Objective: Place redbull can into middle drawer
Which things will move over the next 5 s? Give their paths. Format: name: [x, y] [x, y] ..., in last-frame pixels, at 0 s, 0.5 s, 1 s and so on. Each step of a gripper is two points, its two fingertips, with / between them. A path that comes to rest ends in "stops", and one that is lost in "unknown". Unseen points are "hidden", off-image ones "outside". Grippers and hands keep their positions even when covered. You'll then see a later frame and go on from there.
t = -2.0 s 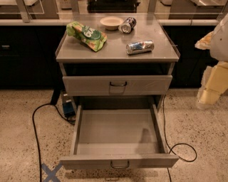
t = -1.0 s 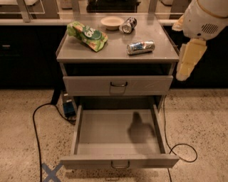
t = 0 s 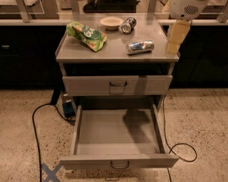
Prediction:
robot gripper with yellow fingers: [171, 56]/[163, 10] [161, 53]/[155, 10] [150, 52]/[142, 14] [145, 54]/[139, 18] [145, 56]/[140, 21] [147, 57]/[144, 23] [151, 63]/[153, 31] [147, 60]/[146, 28] [142, 57]/[139, 24] [142, 58]/[139, 24] [139, 59]/[138, 26]

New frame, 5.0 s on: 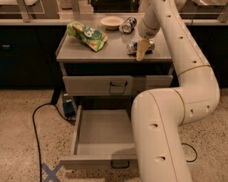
robot gripper with yellow fingers: [139, 59]/[138, 26] [139, 59]/[138, 26] [140, 59]/[140, 25] [139, 60]/[139, 26] [139, 62]/[140, 28] [140, 61]/[140, 27] [140, 58]/[140, 25] [140, 60]/[140, 26] [139, 61]/[140, 28] [139, 65]/[140, 33] [137, 66]/[140, 37]

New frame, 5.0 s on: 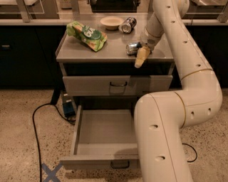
silver and blue Red Bull can: [140, 48] [143, 50] [143, 51] [144, 51] [145, 48] [152, 40] [170, 24] [168, 30] [162, 46] [156, 63] [147, 74]
robot gripper with yellow fingers: [137, 66]/[140, 37] [137, 62]/[140, 42] [137, 61]/[140, 43] [137, 61]/[140, 43] [138, 58]/[140, 40] [145, 49]/[147, 32] [165, 34]/[166, 16] [162, 40]/[164, 22] [157, 57]/[157, 39] [151, 74]/[150, 57] [143, 85]/[140, 69]

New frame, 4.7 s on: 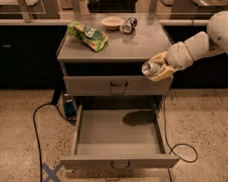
silver and blue Red Bull can: [154, 69] [143, 77] [132, 86] [123, 97] [122, 106] [124, 108] [121, 120] [114, 135] [111, 139] [114, 144] [118, 144]
robot gripper with yellow fingers: [150, 79]/[147, 63] [140, 88]/[136, 72] [131, 96]/[124, 81] [122, 107]/[114, 93] [122, 116]/[112, 103] [124, 117]/[114, 105] [122, 129]/[112, 116] [115, 144]/[106, 131] [112, 149]/[103, 135] [114, 153]/[106, 138] [117, 154]/[111, 138]

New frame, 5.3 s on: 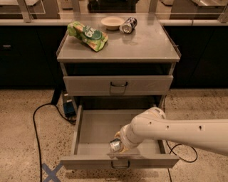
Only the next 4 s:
silver and blue Red Bull can: [121, 144] [124, 127] [124, 121] [121, 124] [116, 132] [117, 134] [117, 134] [117, 135] [117, 137]
robot gripper with yellow fingers: [120, 152]/[115, 136] [121, 135]/[119, 120] [119, 129]/[119, 115] [115, 131]/[117, 118] [111, 139]/[113, 127] [112, 140]/[113, 128] [112, 140]/[114, 128] [112, 140]/[113, 127] [112, 143]/[113, 127]

